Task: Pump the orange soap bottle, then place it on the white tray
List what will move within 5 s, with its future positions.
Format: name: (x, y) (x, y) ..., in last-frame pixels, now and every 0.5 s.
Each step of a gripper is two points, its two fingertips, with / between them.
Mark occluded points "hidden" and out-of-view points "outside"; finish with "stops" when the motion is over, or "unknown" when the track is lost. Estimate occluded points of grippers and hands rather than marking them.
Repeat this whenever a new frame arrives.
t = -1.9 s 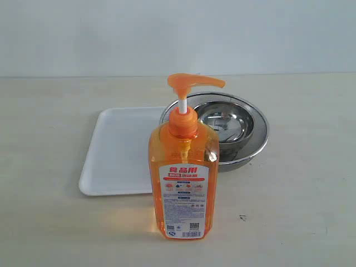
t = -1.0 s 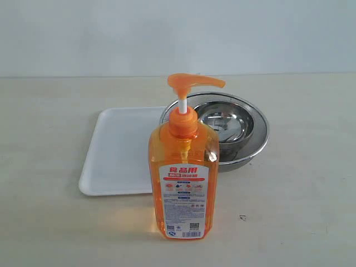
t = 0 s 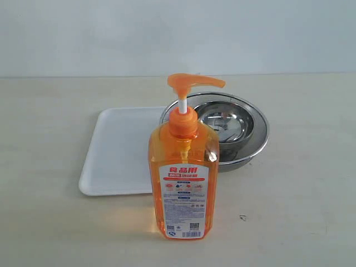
robot's right gripper: outside outside outside outside outside outside outside outside (344, 151)/(344, 151) (312, 161)/(312, 161) (311, 131)/(311, 131)

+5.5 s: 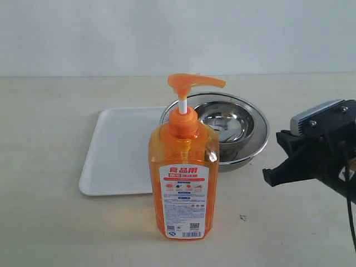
robot's right gripper: (278, 136)/(278, 136) (256, 181)/(256, 181) (251, 216)/(251, 216) (241, 169)/(241, 169) (235, 173)/(235, 173) (229, 179)/(241, 149) (228, 175)/(242, 148) (231, 208)/(236, 159) (203, 204)/(208, 150) (175, 207)/(181, 152) (169, 193)/(179, 143)

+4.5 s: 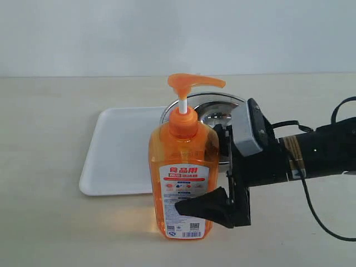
orange soap pump bottle: (184, 166) (184, 166) (180, 163) (175, 159) (174, 158) (174, 157) (172, 159) (170, 156) (167, 144) (173, 116) (182, 87)
robot's right gripper: (175, 207)/(181, 152) (169, 193)/(179, 143) (159, 208)/(170, 155) (159, 194)/(171, 149) (160, 183)/(170, 151) (160, 183)/(170, 151) (158, 183)/(168, 151) (157, 181)/(166, 149) (153, 172)/(162, 136) (157, 143)/(170, 108) (162, 108)/(182, 80)

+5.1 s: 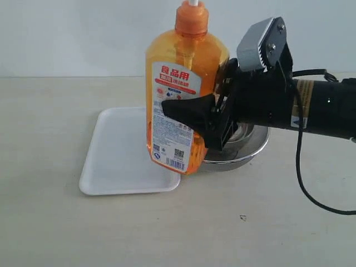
orange soap pump bottle: (185, 81) (196, 66) (216, 51) (236, 46) (253, 39) (270, 26) (292, 13) (318, 13) (332, 16) (325, 9) (325, 27)
robot's right gripper: (163, 103)/(184, 77) (171, 83)/(196, 64) (191, 67)/(220, 51) (213, 61)/(245, 54) (223, 50)/(257, 42) (246, 35)/(283, 27) (274, 18)/(315, 11) (294, 18)/(336, 13) (304, 16)/(344, 10) (302, 7)/(341, 4) (304, 30)/(342, 28)

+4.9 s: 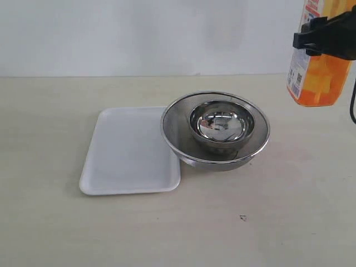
orange soap pump bottle: (328, 23) (317, 43) (307, 74) (303, 78) (299, 80) (296, 81) (295, 85) (292, 89) (289, 91) stops
robot's right gripper: (305, 26)/(343, 23) (291, 47)/(327, 43) (286, 72)/(321, 69) (287, 73)/(321, 69) (279, 82)/(312, 69) (282, 86)/(315, 66) (278, 88)/(311, 70) (270, 98)/(302, 82) stops

